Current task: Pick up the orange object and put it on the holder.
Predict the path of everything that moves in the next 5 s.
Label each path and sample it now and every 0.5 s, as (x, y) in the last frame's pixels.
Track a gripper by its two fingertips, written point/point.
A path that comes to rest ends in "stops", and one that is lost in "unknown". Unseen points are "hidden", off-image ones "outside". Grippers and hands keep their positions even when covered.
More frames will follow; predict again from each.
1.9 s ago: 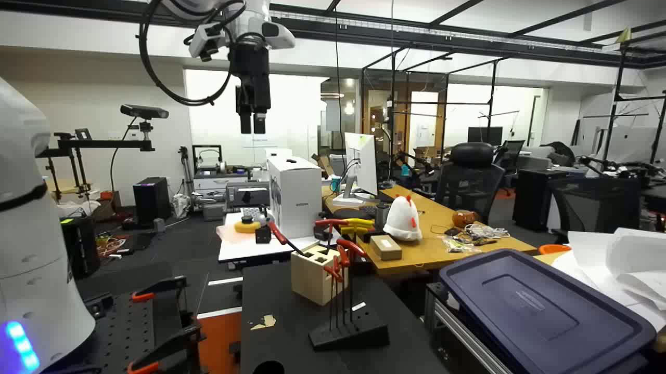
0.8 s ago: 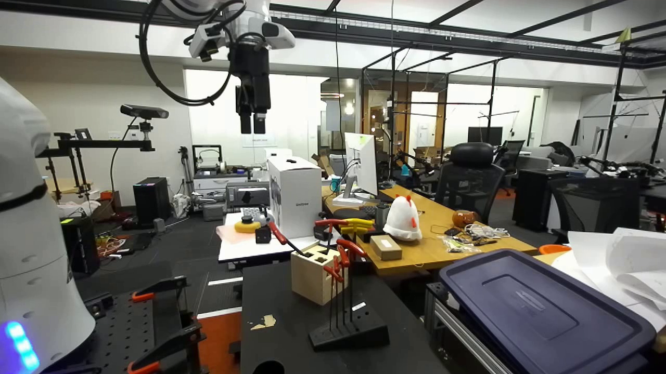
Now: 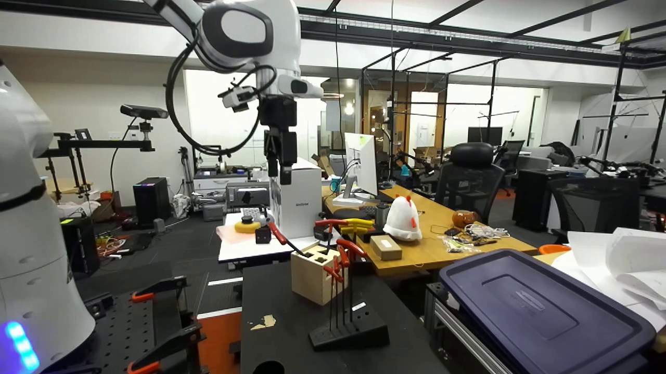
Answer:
gripper: (287, 183)/(274, 176) (311, 230)/(301, 215) (319, 243)/(318, 226) (306, 240)/(313, 223) (288, 234)/(300, 218) (267, 237)/(285, 224) (274, 242)/(294, 228) (277, 257)/(298, 243) (295, 263)/(311, 251) (323, 248)/(329, 235) (331, 251)/(331, 237)

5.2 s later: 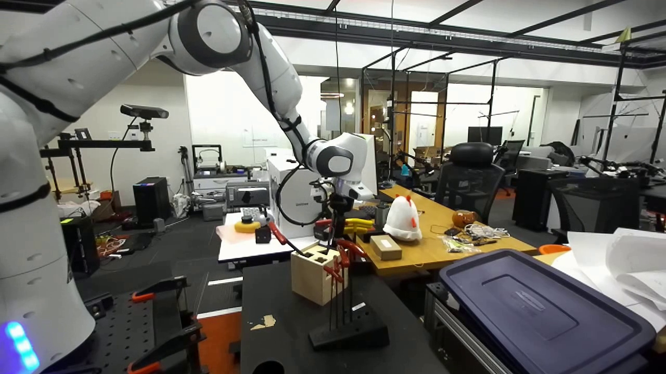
gripper: (335, 247)/(334, 234) (341, 231)/(336, 220) (338, 236)/(333, 224) (342, 228)/(336, 218) (337, 226)/(330, 216) (336, 229)/(329, 219) (337, 230)/(330, 221) (337, 229)/(333, 224) (336, 228)/(333, 225) (338, 224)/(335, 221) (352, 204)/(349, 200)

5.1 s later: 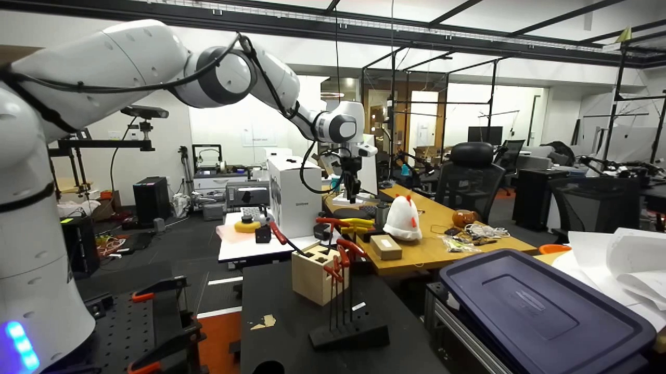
gripper: (353, 203)/(350, 200) (343, 215)/(340, 210) (337, 217)/(330, 209) (333, 223)/(323, 213) (334, 223)/(323, 213) (334, 221)/(323, 213) (335, 220)/(323, 213) (334, 223)/(322, 216) (331, 227)/(319, 221) (327, 229)/(322, 226) (326, 229)/(325, 229)

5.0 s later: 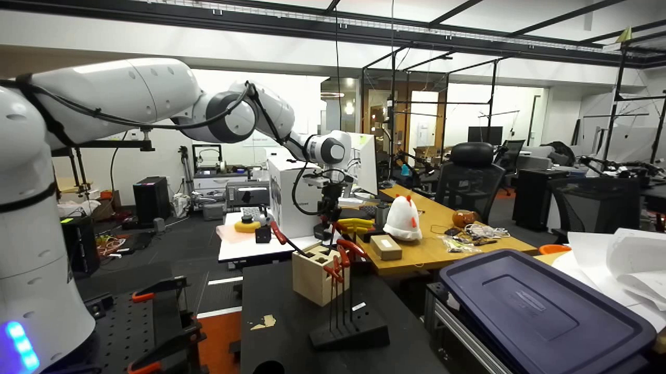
gripper: (326, 229)/(325, 229) (327, 229)/(326, 229) (335, 226)/(334, 225) (339, 229)/(338, 229) (332, 235)/(332, 234) (321, 243)/(315, 238) (334, 233)/(319, 225) (346, 226)/(325, 220) (353, 230)/(330, 225) (350, 221)/(328, 217) (349, 224)/(328, 219)

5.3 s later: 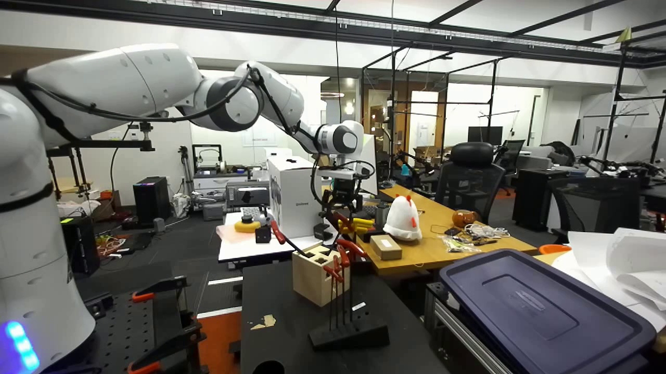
gripper: (350, 224)/(329, 219) (350, 224)/(329, 219) (349, 227)/(329, 223) (336, 226)/(316, 221) (327, 217)/(309, 211) (316, 218)/(301, 210) (311, 219)/(299, 211) (296, 216)/(293, 209) (274, 219)/(282, 209) (286, 229)/(296, 214) (300, 231)/(310, 217)

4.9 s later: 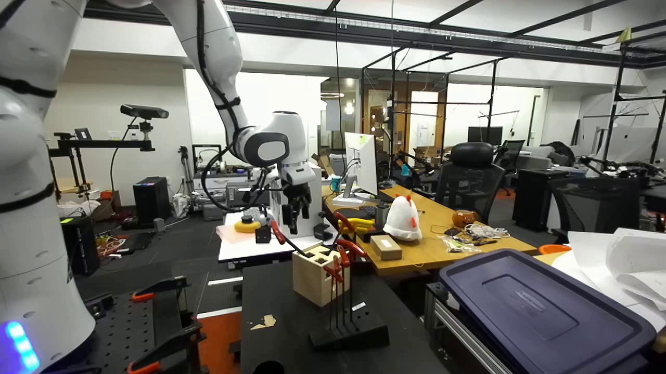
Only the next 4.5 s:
gripper: (295, 233)/(305, 219) (296, 229)/(308, 218) (287, 227)/(301, 216) (276, 227)/(293, 217) (259, 227)/(279, 218) (262, 232)/(283, 222) (265, 238)/(285, 226) (264, 244)/(284, 231) (271, 249)/(290, 234) (278, 246)/(295, 231)

